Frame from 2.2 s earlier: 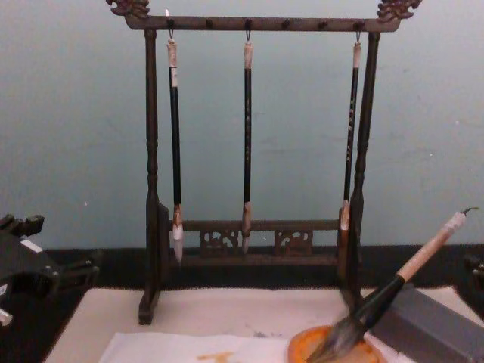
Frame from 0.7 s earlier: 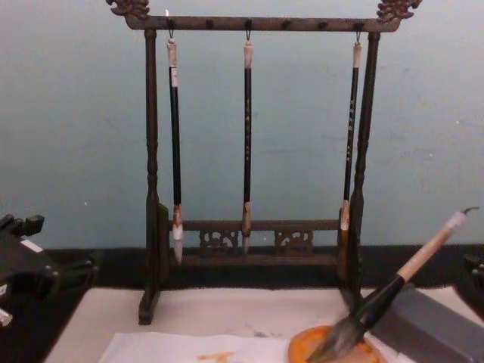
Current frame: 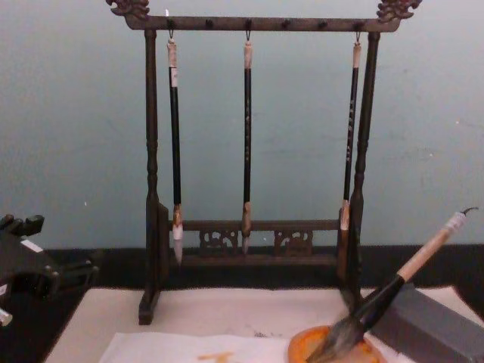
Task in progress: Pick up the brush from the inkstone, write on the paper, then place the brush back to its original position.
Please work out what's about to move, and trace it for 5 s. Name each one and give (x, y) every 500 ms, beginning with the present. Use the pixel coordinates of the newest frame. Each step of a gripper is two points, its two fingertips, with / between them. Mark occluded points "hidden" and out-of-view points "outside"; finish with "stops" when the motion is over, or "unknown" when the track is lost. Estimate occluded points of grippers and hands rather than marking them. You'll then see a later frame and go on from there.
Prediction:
large calligraphy brush: (388, 290) (388, 290) (388, 290) (388, 290) (388, 290) (388, 290) (388, 290) (369, 257) (349, 223) (330, 189) (283, 227)
robot's right gripper: outside outside (453, 211)/outside (429, 206)/(460, 247) (432, 208)/(458, 244) (440, 218)/(452, 235) (444, 223)/(450, 231) (446, 204)/(451, 212) (442, 130)/(448, 139) (362, 77)/(371, 81) (268, 95)/(280, 96)

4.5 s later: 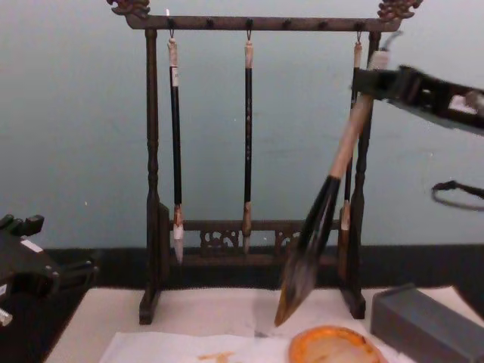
large calligraphy brush: (330, 189) (283, 227) (248, 261) (261, 270) (272, 262) (281, 252) (275, 240) (262, 206) (262, 207) (314, 212) (366, 217)
robot's right gripper: (362, 77)/(371, 81) (268, 95)/(280, 96) (248, 142)/(260, 140) (258, 157)/(270, 154) (269, 153)/(281, 150) (280, 146)/(292, 143) (274, 130)/(286, 128) (264, 92)/(277, 91) (263, 93)/(276, 91) (268, 82)/(281, 82) (360, 14)/(371, 21)

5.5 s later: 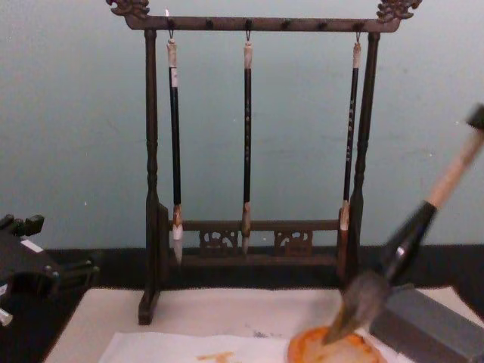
large calligraphy brush: (418, 222) (423, 234) (427, 246) (413, 258) (396, 270) (396, 282) (396, 288) (395, 292) (398, 295) stops
robot's right gripper: (482, 115)/outside outside outside (475, 178)/(481, 187) (460, 196)/(465, 205) (461, 213)/(466, 222) (455, 219)/(461, 228) (461, 224)/(466, 233) (461, 225)/(467, 235) (453, 214)/(472, 245) (448, 205)/(478, 253)

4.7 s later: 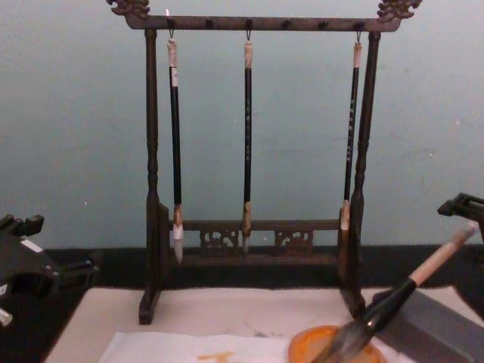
robot's right gripper: (450, 209)/(475, 249) (452, 201)/(482, 251) (481, 168)/outside (445, 182)/outside stops

